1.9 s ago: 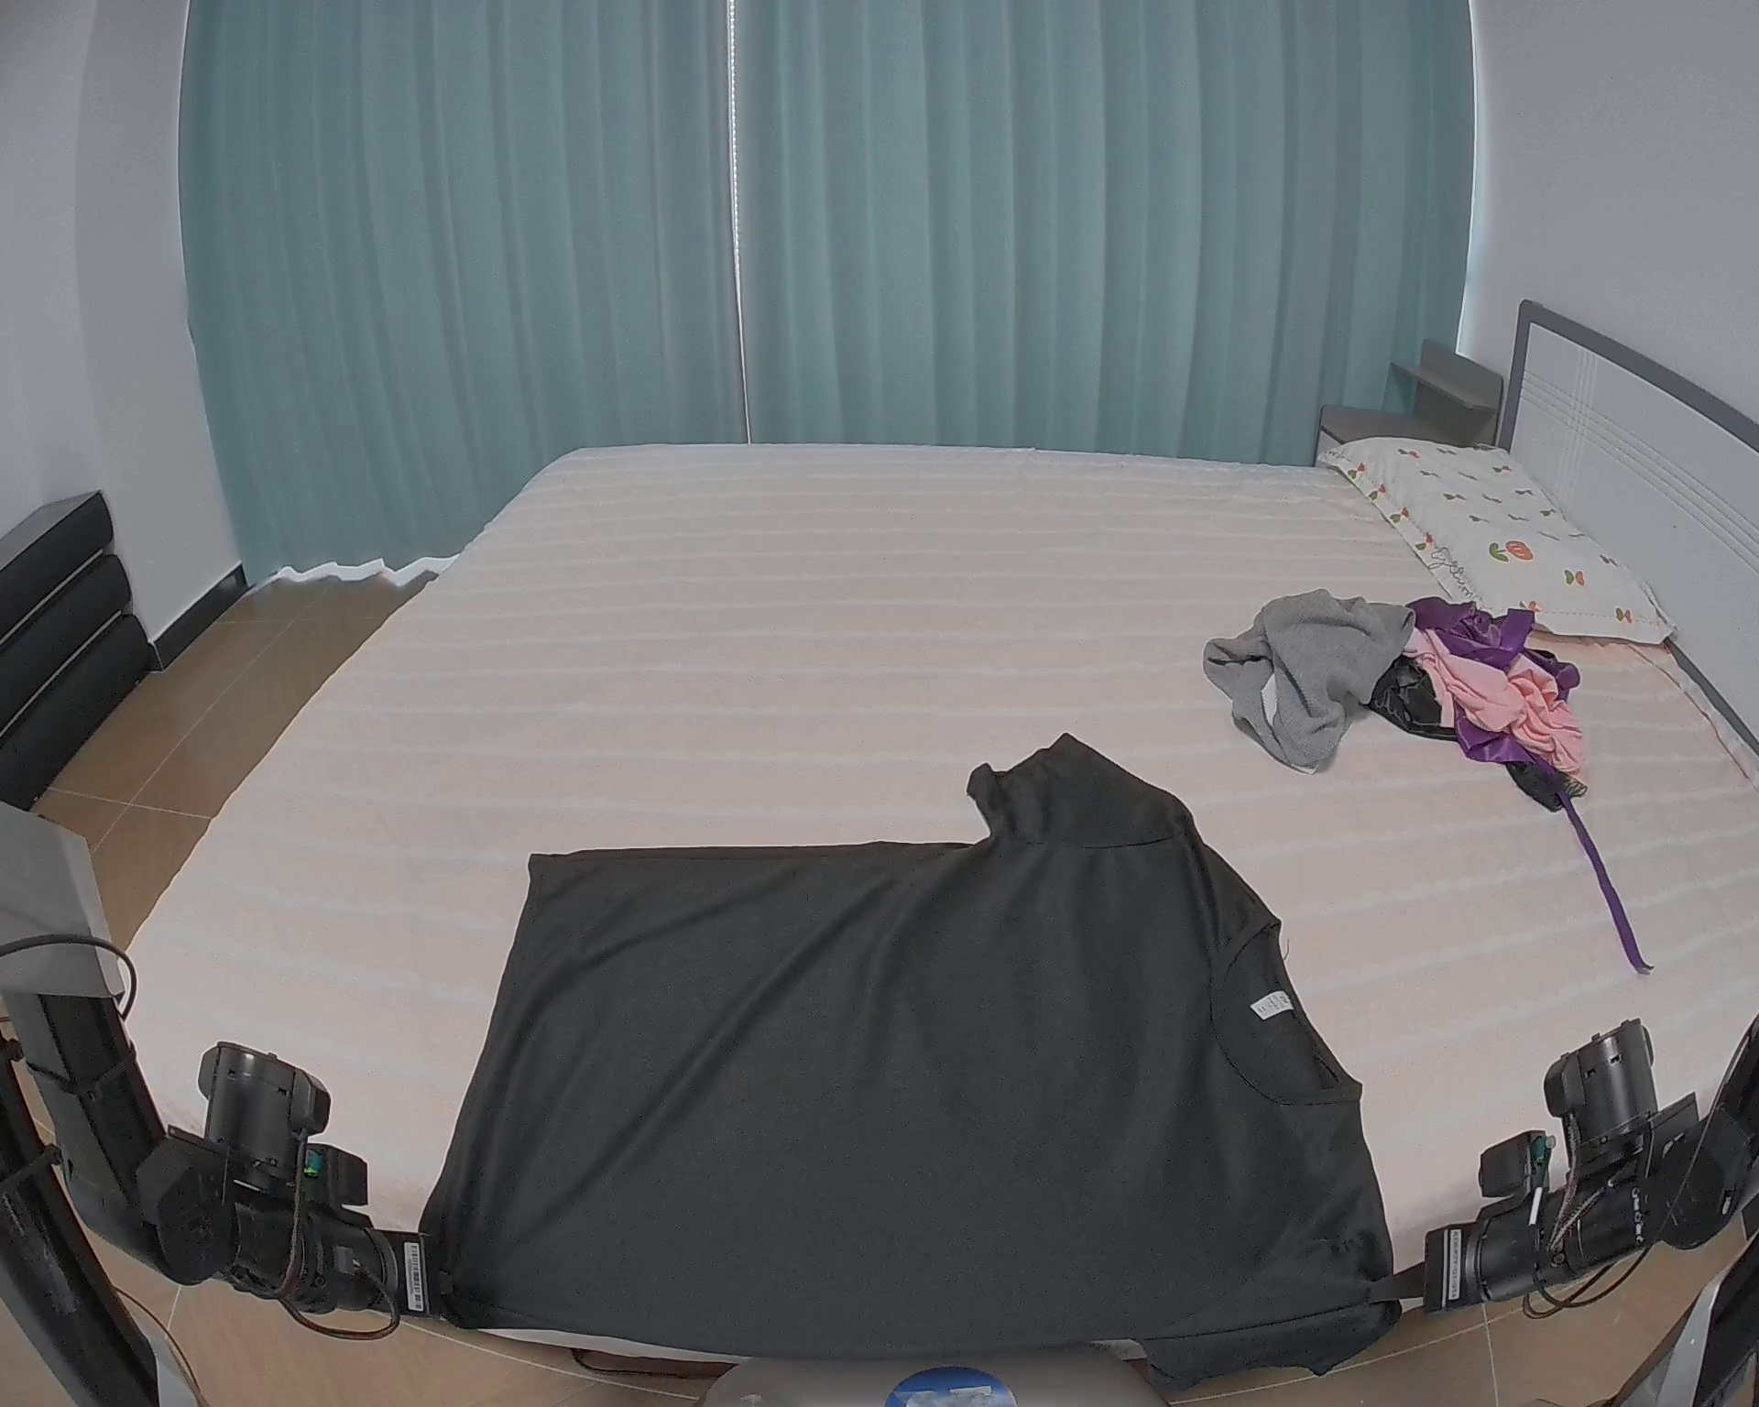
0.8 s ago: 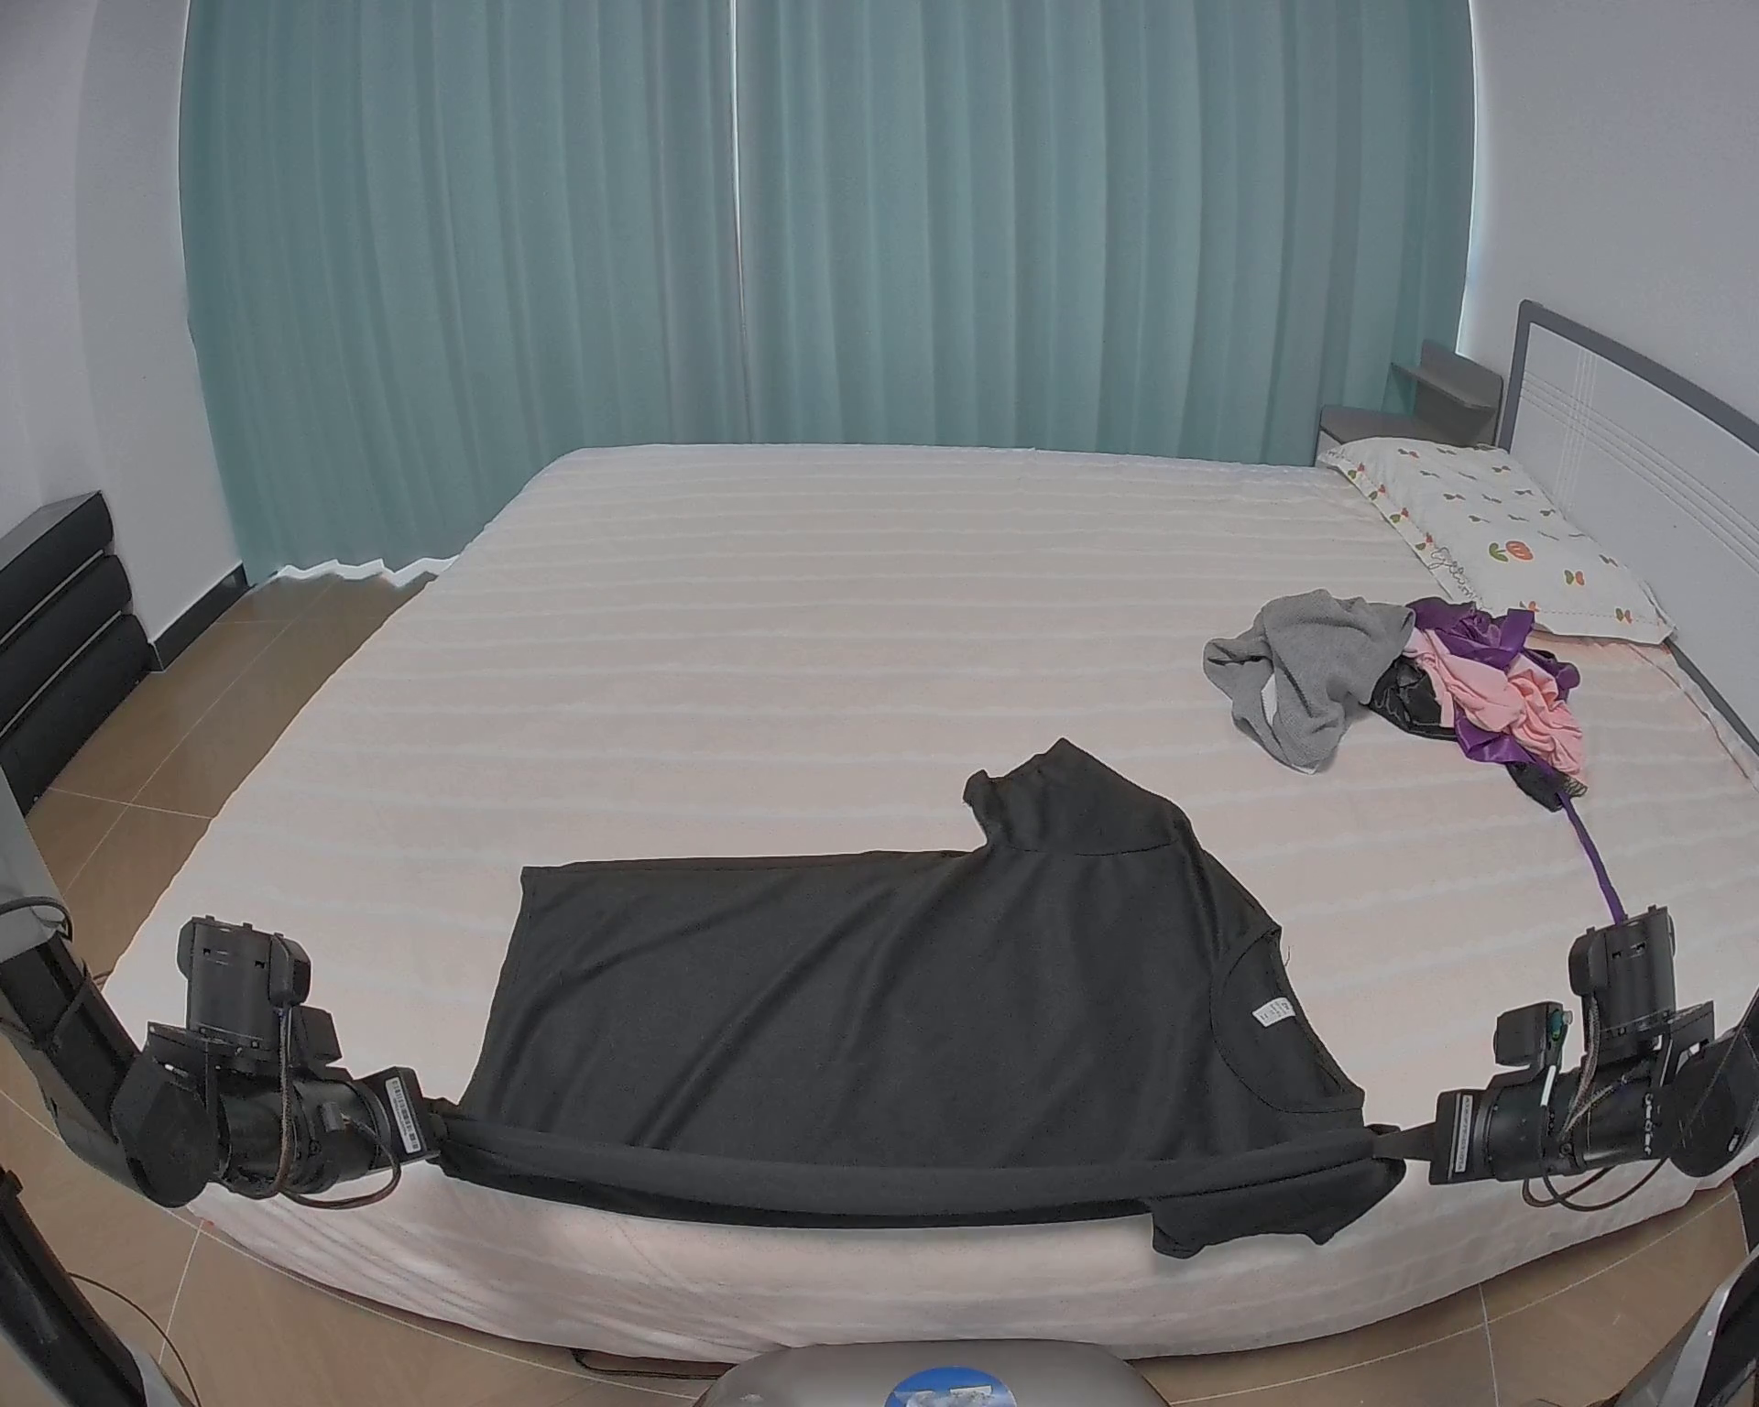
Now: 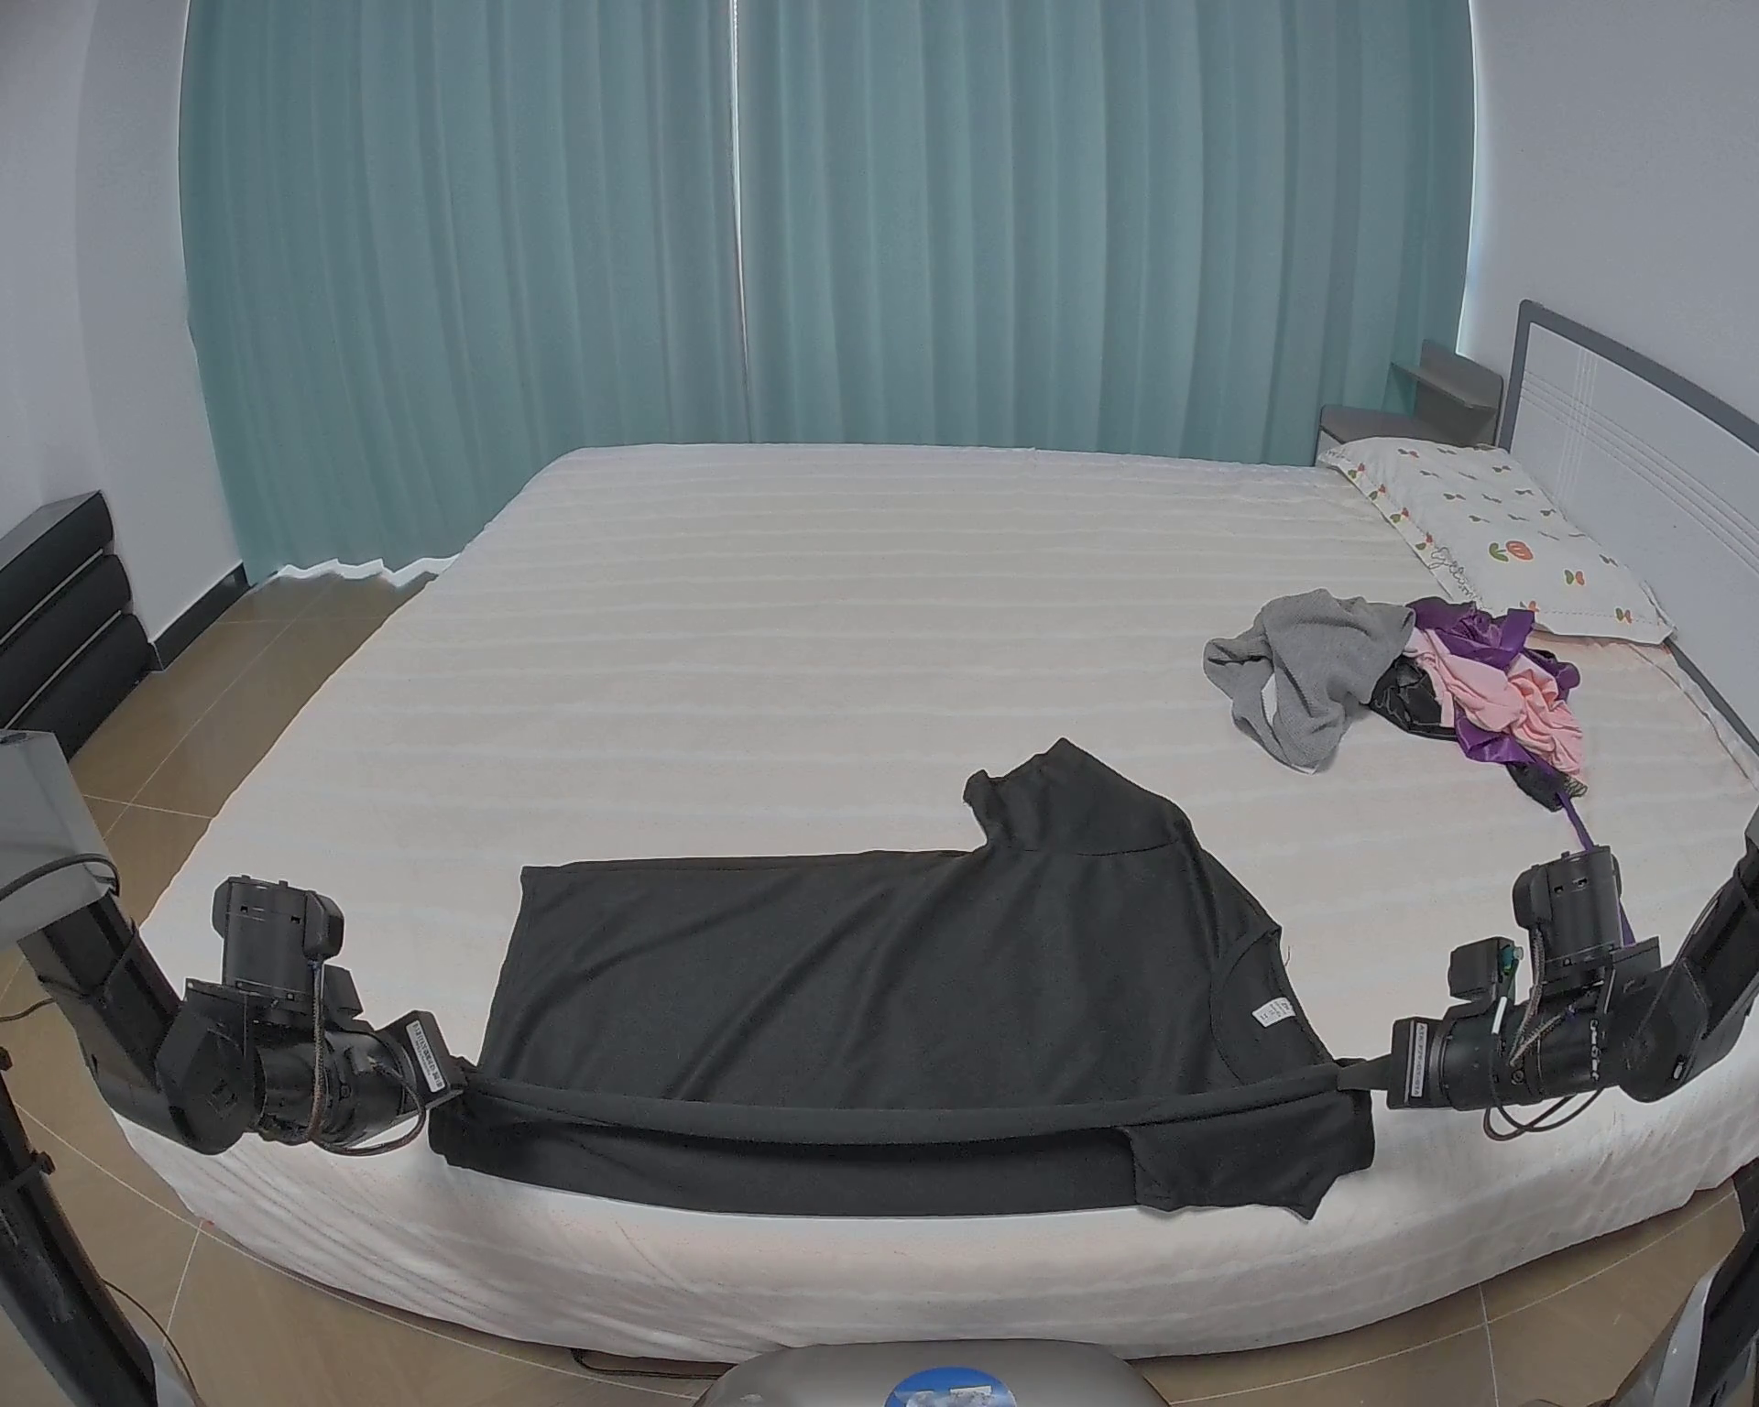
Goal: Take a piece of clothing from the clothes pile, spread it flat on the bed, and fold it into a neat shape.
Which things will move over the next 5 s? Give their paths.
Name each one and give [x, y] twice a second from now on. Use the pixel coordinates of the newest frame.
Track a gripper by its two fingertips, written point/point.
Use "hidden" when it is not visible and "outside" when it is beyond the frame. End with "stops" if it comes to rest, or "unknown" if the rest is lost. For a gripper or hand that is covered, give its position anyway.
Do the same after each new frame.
black T-shirt: [929, 1017] [929, 1014] [929, 1014] [929, 1020] [929, 1040] stops
robot's left gripper: [451, 1084]/[457, 1081] [481, 1065]/[486, 1062] [452, 1091]/[536, 1026] [417, 1058]/[487, 974] [416, 1060]/[487, 972] [505, 1140]/[599, 1060] [532, 1167]/[632, 1096] [524, 1088]/[614, 1008] [501, 970]/[554, 865] [470, 1037]/[543, 960] [487, 1063]/[563, 995]
robot's right gripper: [1346, 1083]/[1351, 1083] [1310, 1061]/[1315, 1061] [1252, 1045]/[1337, 1065] [1279, 1015]/[1354, 1067] [1289, 1006]/[1355, 1072] [1283, 1022]/[1350, 1087] [1271, 1039]/[1341, 1101] stops

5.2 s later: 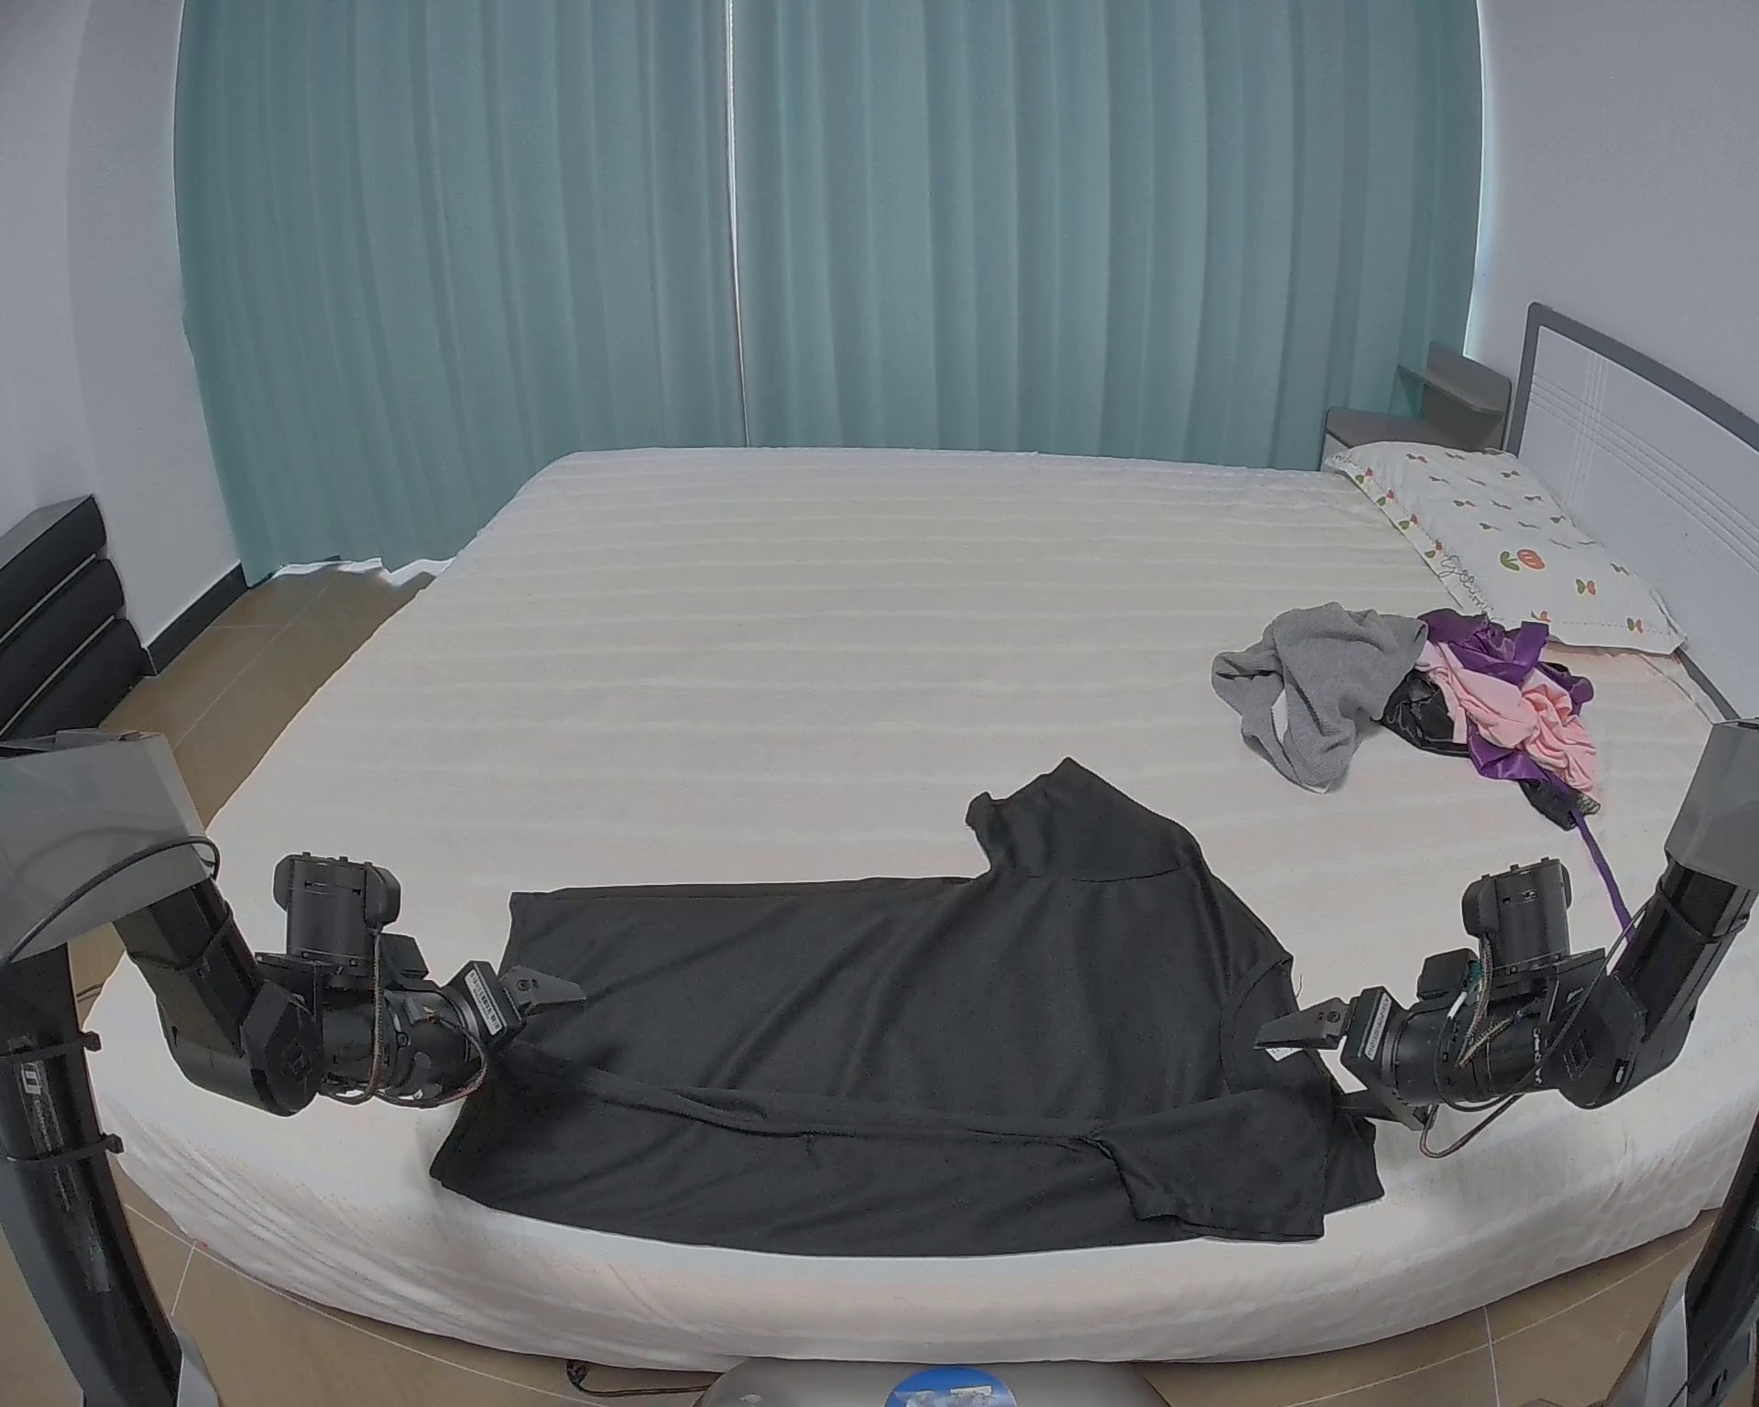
robot's left gripper: [499, 1066]/[577, 999] [502, 1060]/[566, 1006] [511, 1047]/[516, 1044] [501, 1042]/[506, 1038] stops
robot's right gripper: [1262, 1043]/[1333, 1105] [1260, 1046]/[1333, 1106] [1258, 1038]/[1331, 1096] [1236, 1054]/[1316, 1085] [1233, 1053]/[1311, 1065] [1262, 1067]/[1336, 1076] [1250, 1050]/[1323, 1060] [1239, 1065]/[1307, 1075] [1248, 1059]/[1315, 1069] [1254, 1070]/[1316, 1078] [1303, 1086]/[1307, 1086]

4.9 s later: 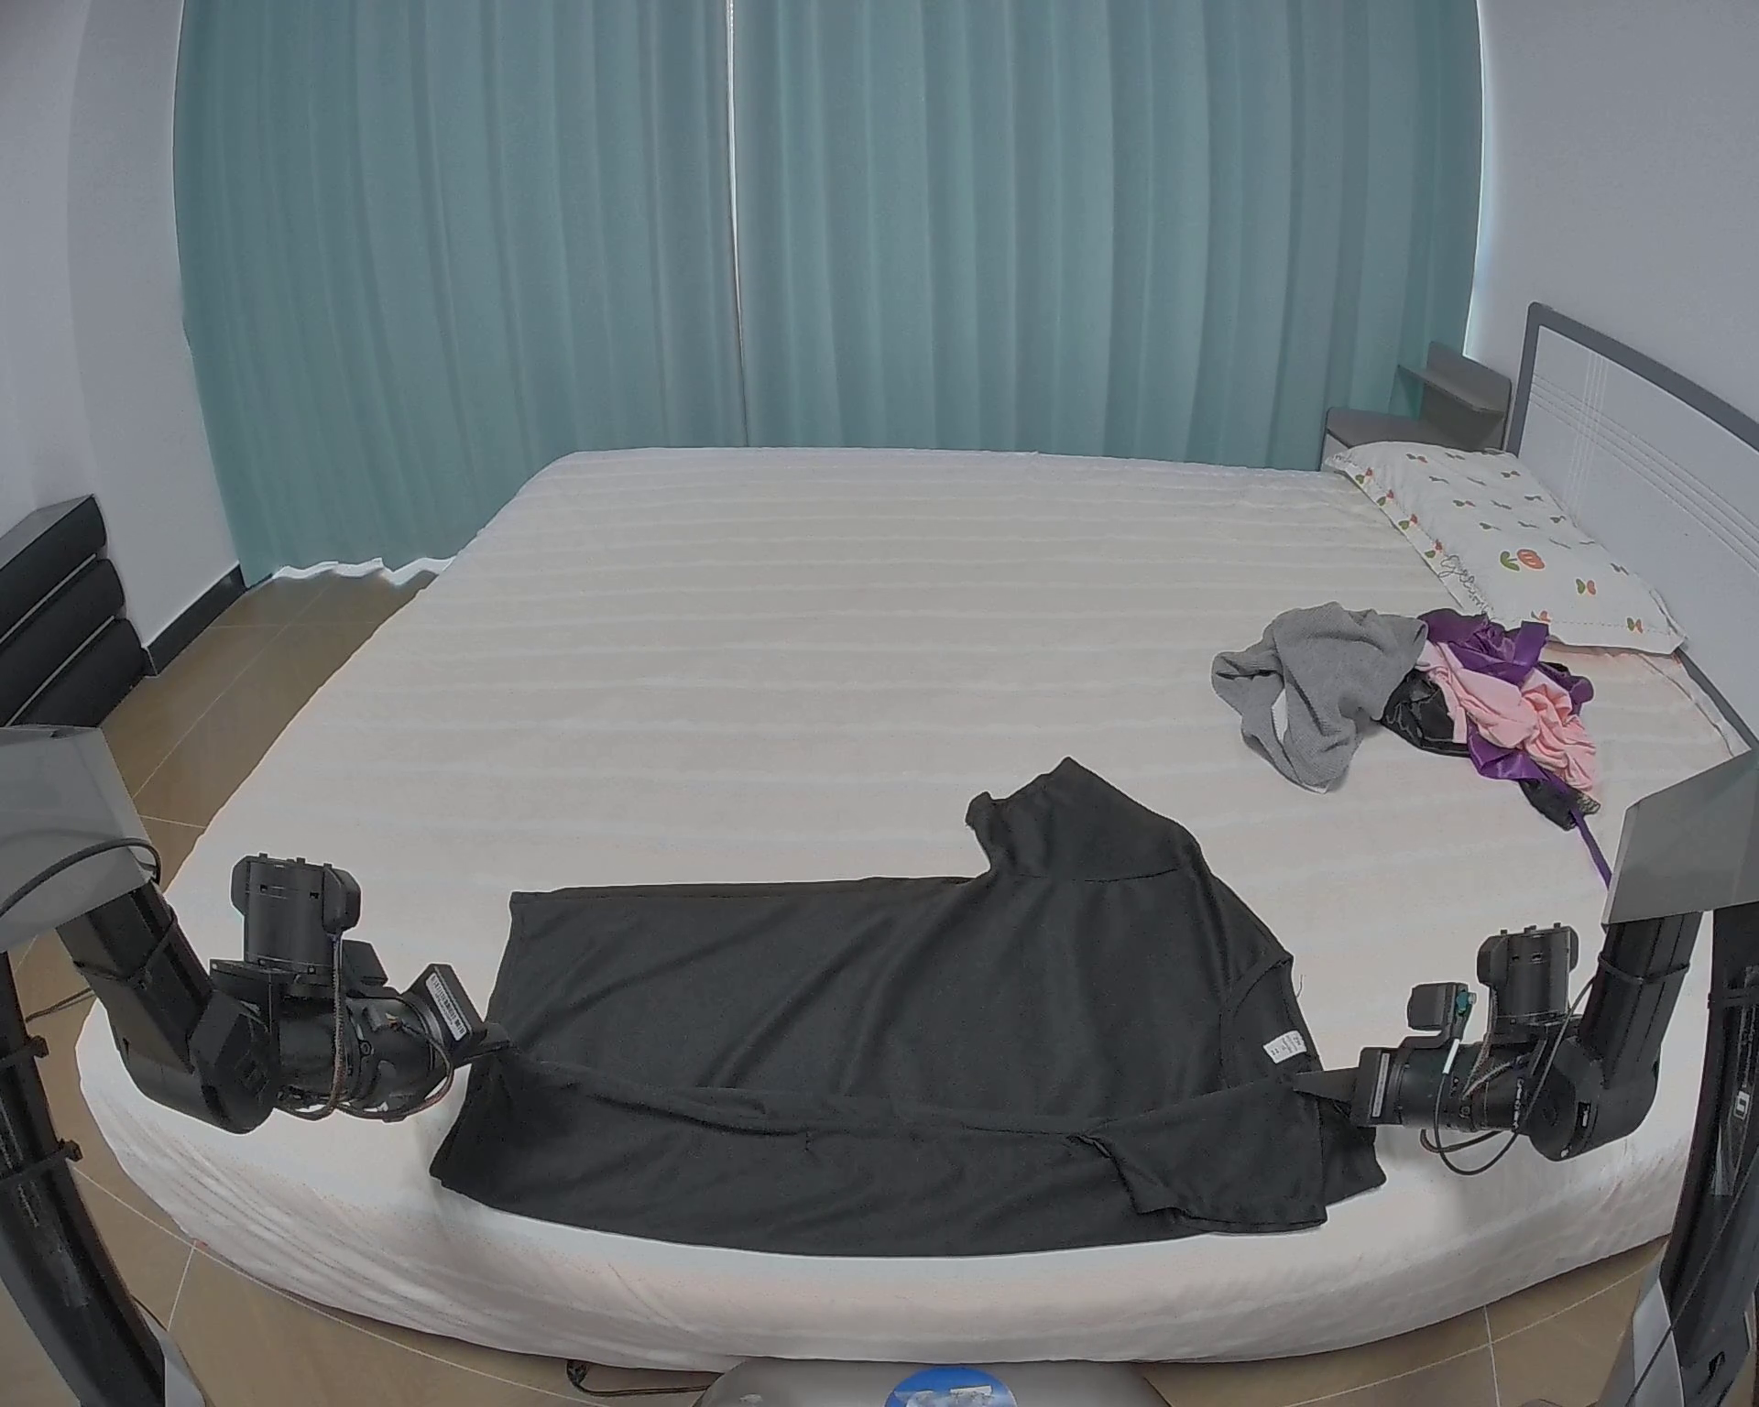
robot's left gripper: [499, 1044]/[504, 1040] [478, 1055]/[483, 1051] [443, 1062]/[448, 1057] [406, 1073]/[410, 1068] [394, 1092]/[398, 1087] [388, 1128]/[392, 1124] [391, 1110]/[395, 1105] [417, 1056]/[421, 1051] [440, 1048]/[444, 1043] [457, 1056]/[461, 1051] [444, 1086]/[490, 1019]
robot's right gripper: [1298, 1084]/[1302, 1084] [1320, 1053]/[1324, 1053] [1353, 1046]/[1357, 1046] [1378, 1045]/[1381, 1045] [1396, 1064]/[1399, 1064] [1404, 1099]/[1407, 1099] [1404, 1088]/[1407, 1088] [1350, 1034]/[1354, 1035] [1320, 998]/[1323, 999] [1304, 995]/[1308, 996] [1271, 1004]/[1306, 1014]

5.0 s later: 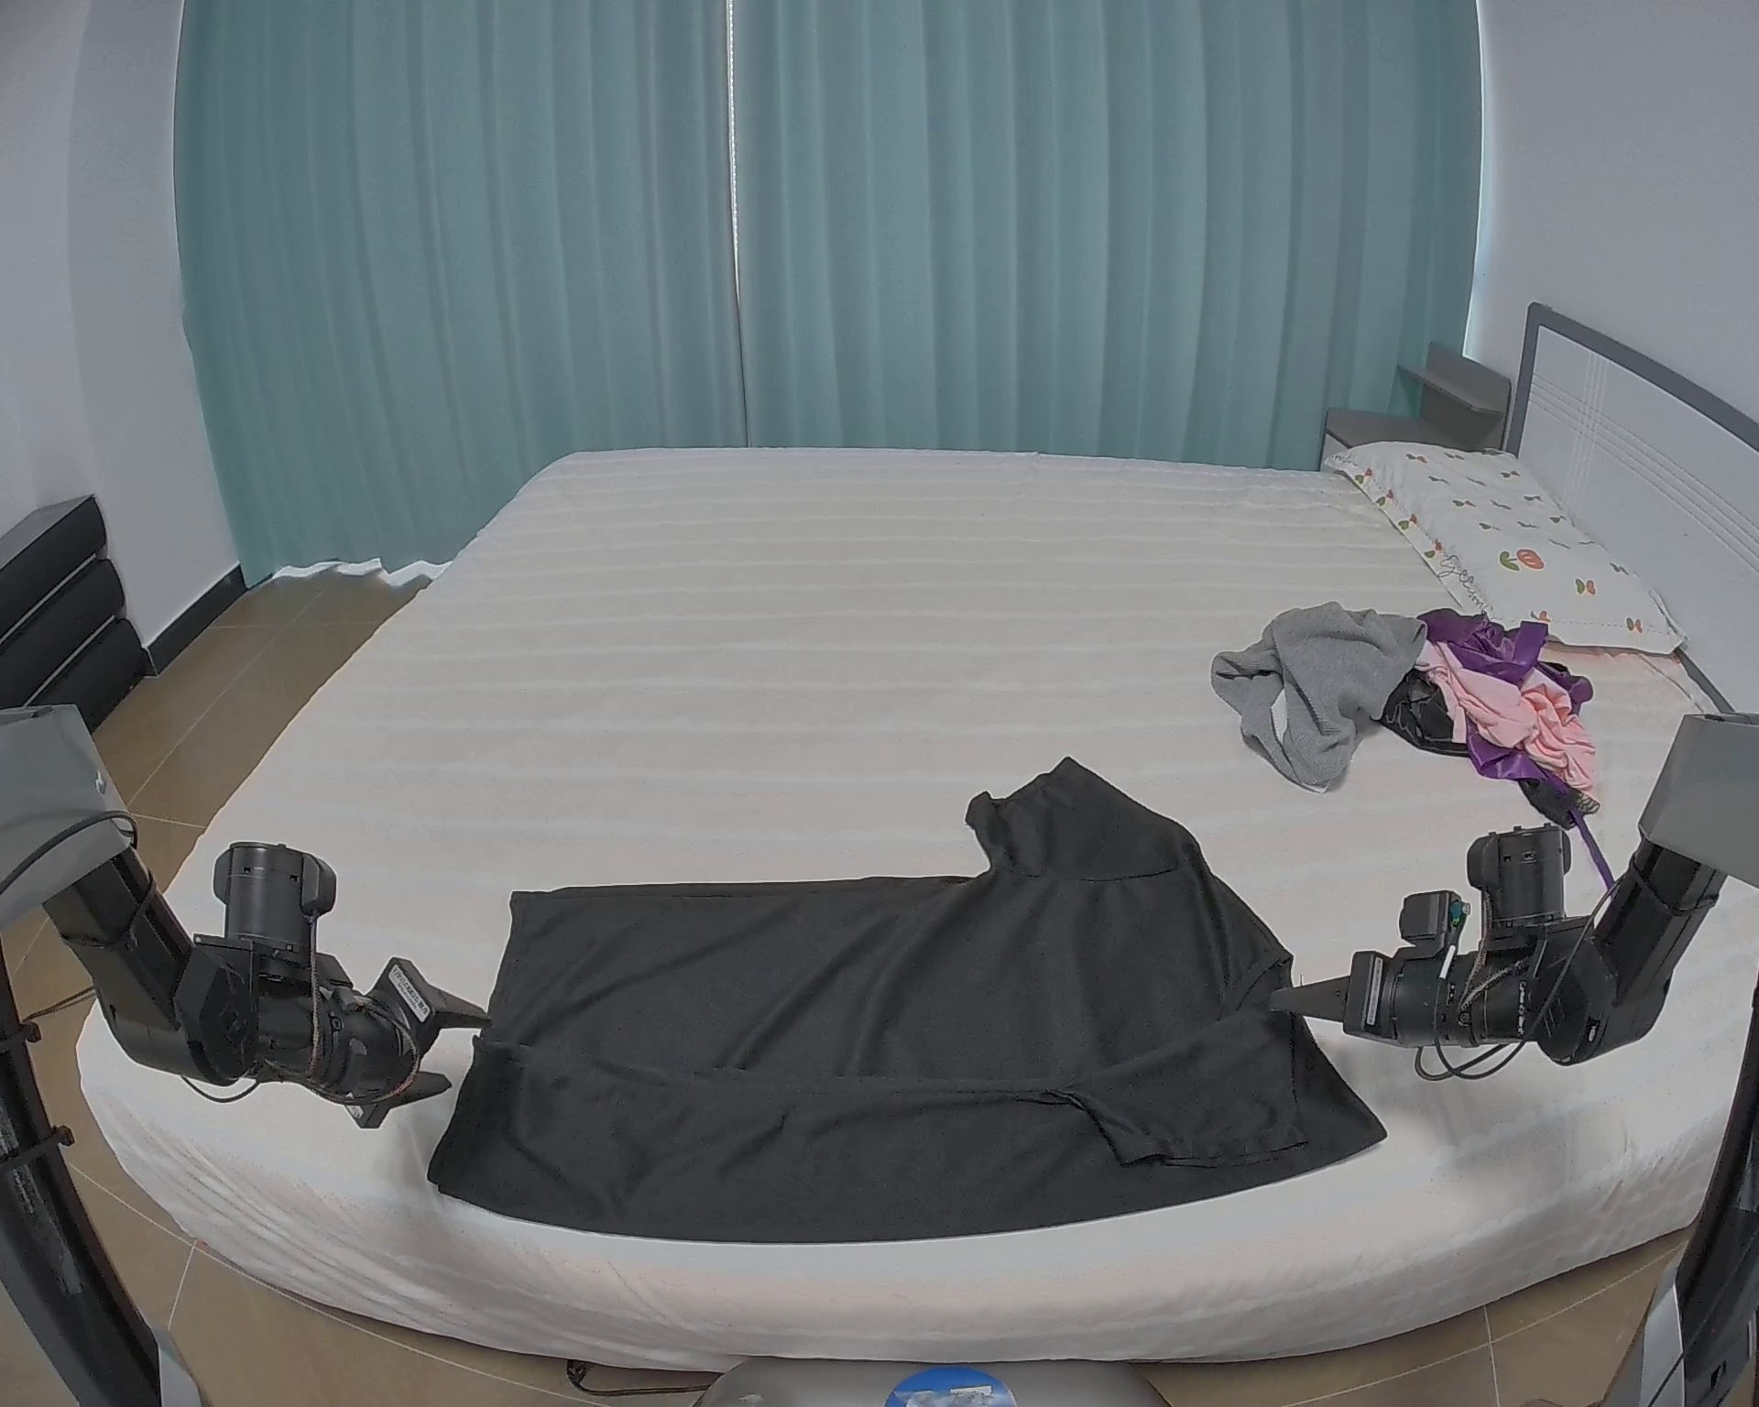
black T-shirt: [929, 1041] [929, 1041] [929, 1066] stops
robot's left gripper: [448, 1081]/[486, 1025] [422, 1091]/[481, 994] [412, 1083]/[465, 981] [412, 1054]/[464, 952] [450, 952]/[515, 870] [498, 919]/[564, 855] [501, 934]/[567, 871] [520, 917]/[528, 909] [509, 897]/[512, 893] [491, 885]/[494, 881] [489, 875]/[492, 870]
robot's right gripper: [1276, 1004]/[1302, 1012] [1274, 984]/[1335, 1028] [1279, 962]/[1332, 1025] [1277, 965]/[1330, 1028] [1270, 972]/[1326, 1035] [1262, 981]/[1319, 1042] [1252, 993]/[1311, 1052] [1255, 994]/[1314, 1053] [1255, 988]/[1316, 1048] [1249, 936]/[1314, 997] [1183, 877]/[1258, 934]

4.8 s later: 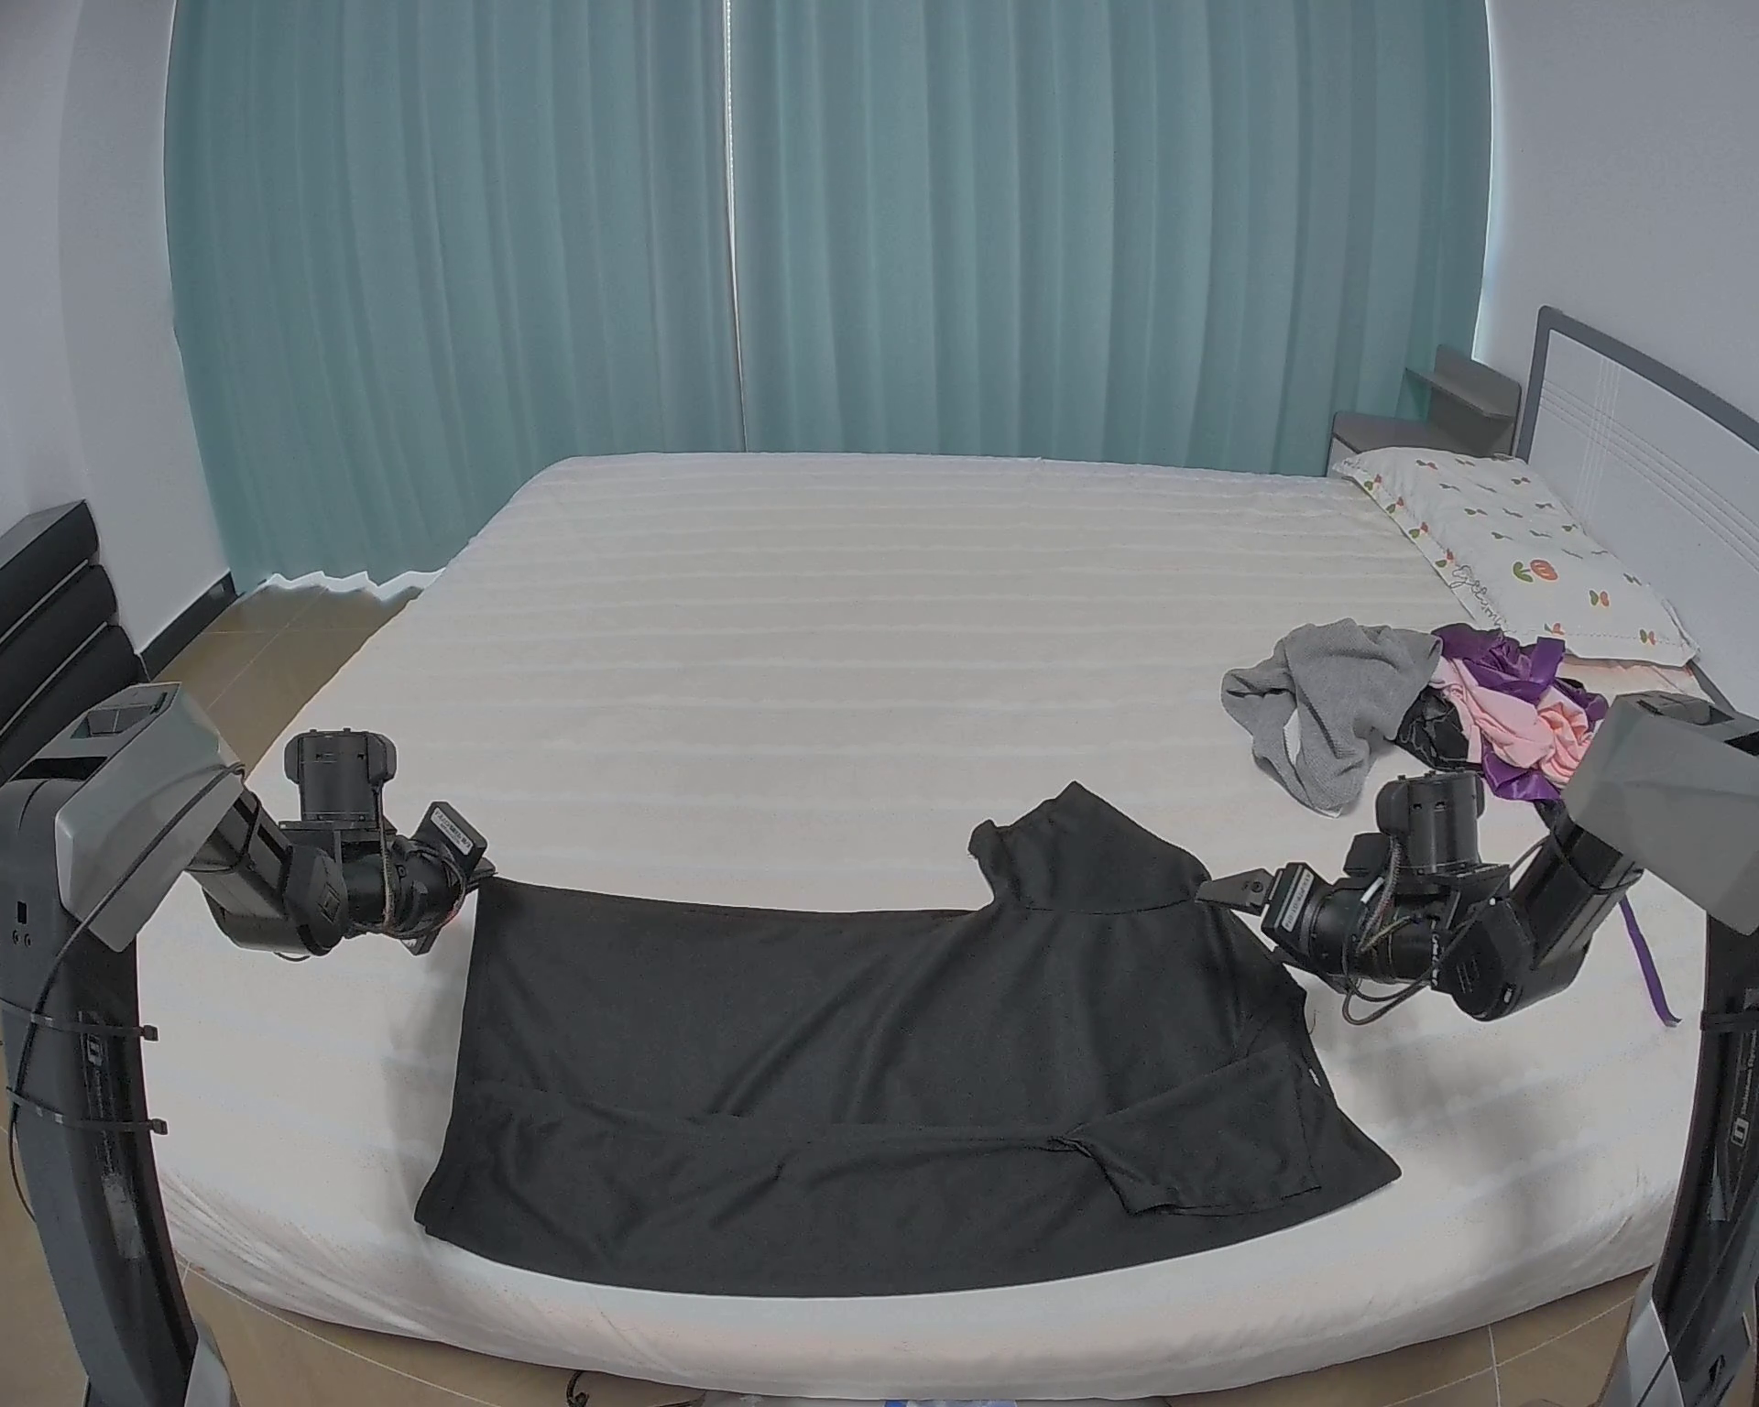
black T-shirt: [918, 1075] [918, 1075] [918, 1075] [917, 1073] [902, 1065] [890, 1053] [889, 1060] [890, 1072] [888, 1077] [896, 1108] [904, 1128]
robot's left gripper: [489, 876]/[492, 871] [490, 877]/[493, 872] [491, 878]/[493, 873] [488, 875]/[491, 870] [472, 854]/[475, 849] [437, 839]/[440, 833] [433, 833]/[436, 828] [437, 855]/[441, 850] [429, 865]/[432, 859] [434, 943]/[437, 938] [431, 989]/[435, 985]
robot's right gripper: [1203, 900]/[1277, 957] [1155, 839]/[1232, 893] [1139, 839]/[1203, 883] [1187, 852]/[1191, 855] [1226, 801]/[1230, 805] [1242, 792]/[1245, 796] [1250, 796]/[1254, 800] [1248, 833]/[1252, 838] [1283, 857]/[1286, 861] [1286, 927]/[1290, 931] [1295, 986]/[1299, 989]

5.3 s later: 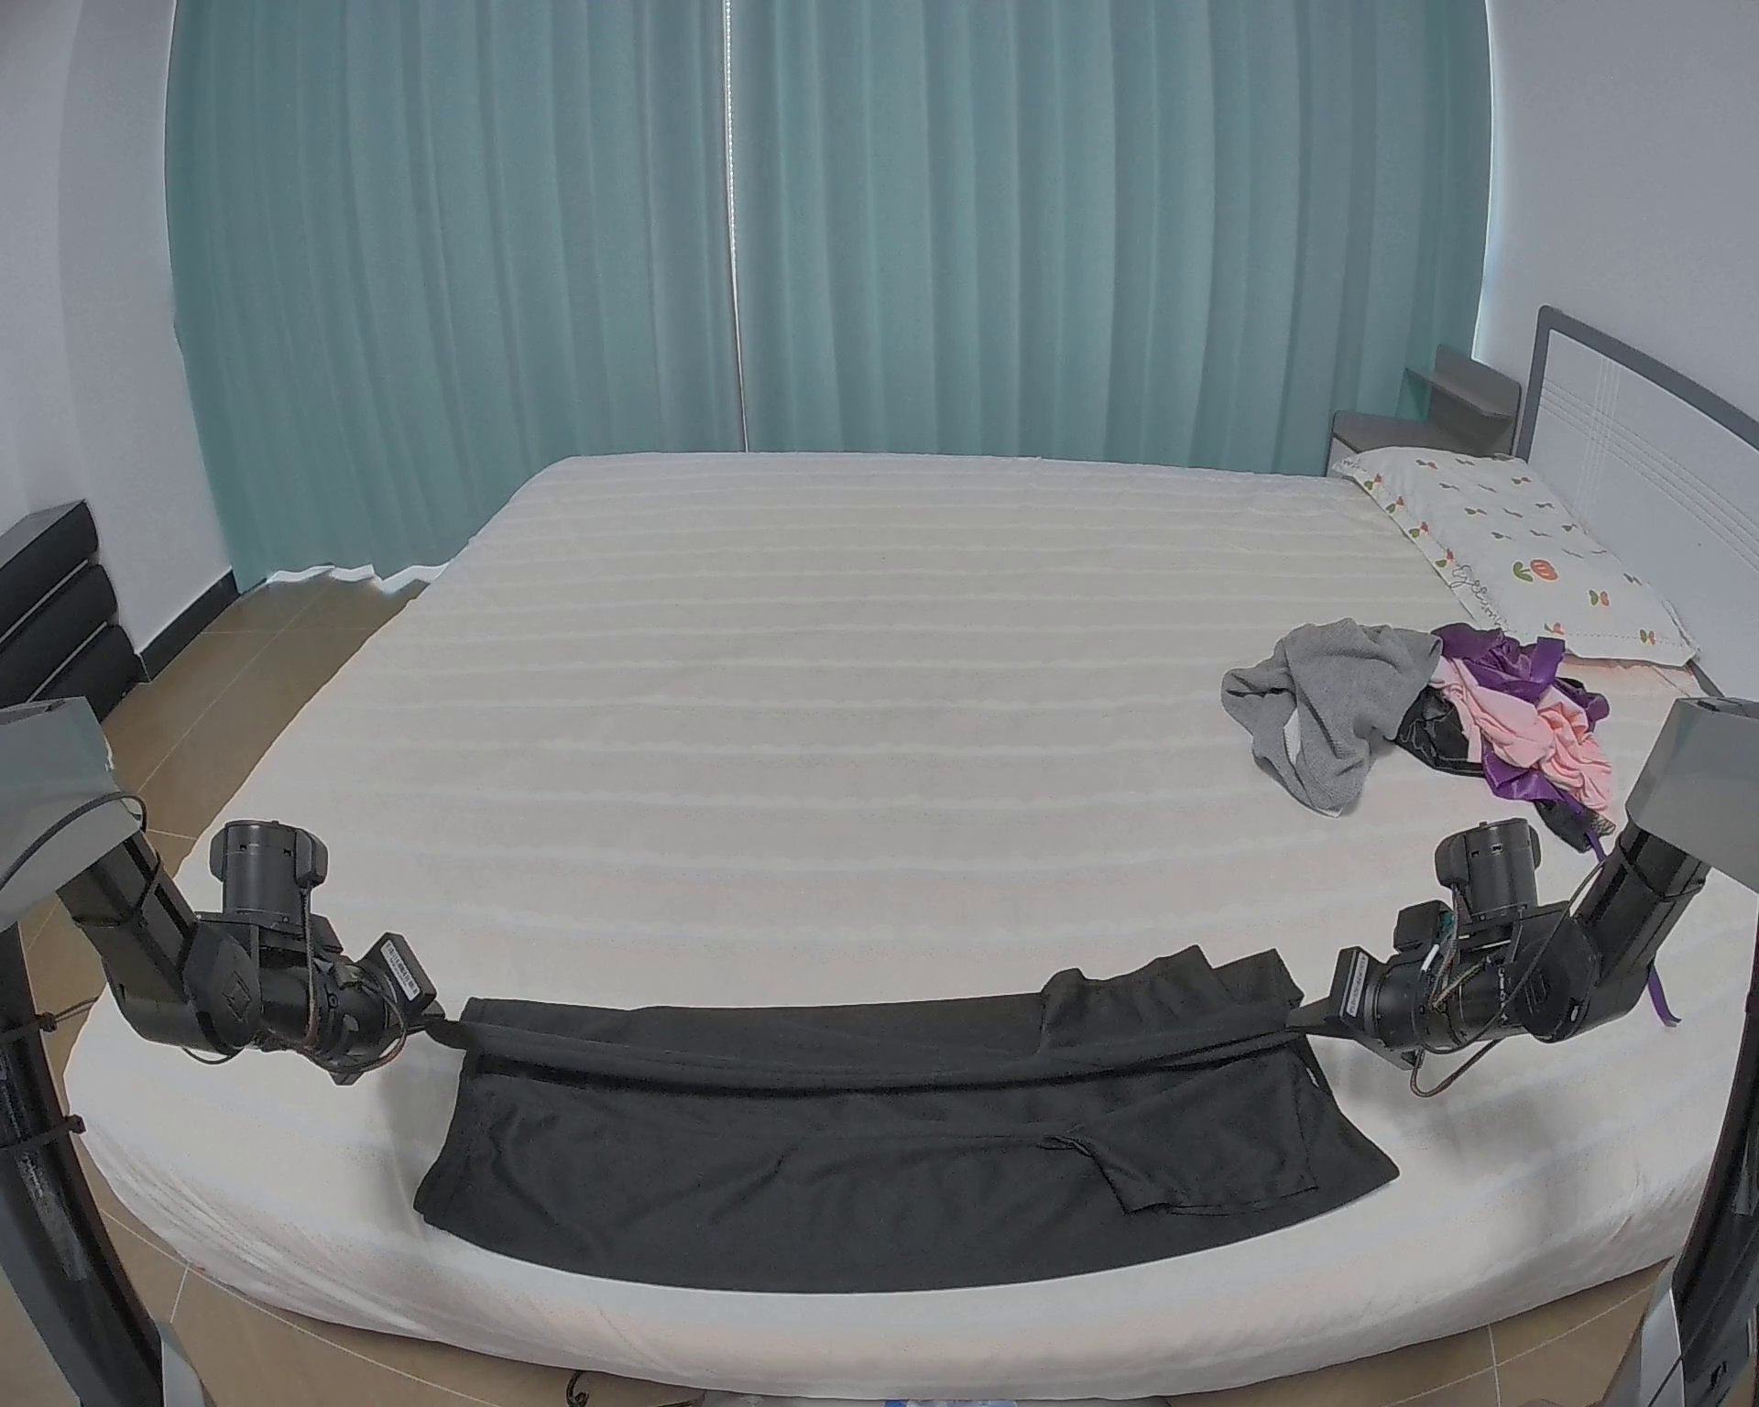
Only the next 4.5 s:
robot's left gripper: [436, 1018]/[441, 1014] [443, 1059]/[448, 1055] [411, 1086]/[488, 1015] [420, 1016]/[495, 943] [466, 1012]/[542, 948] [475, 997]/[479, 993] [455, 992]/[459, 988] [453, 994]/[457, 990] [452, 992]/[456, 988] [451, 979]/[455, 974]
robot's right gripper: [1293, 1024]/[1298, 1027] [1290, 1052]/[1294, 1054] [1260, 1000]/[1334, 1046] [1270, 940]/[1339, 1002] [1269, 931]/[1334, 998] [1258, 927]/[1325, 992] [1248, 936]/[1315, 1000] [1271, 973]/[1280, 981] [1285, 968]/[1290, 972] [1276, 901]/[1342, 970]

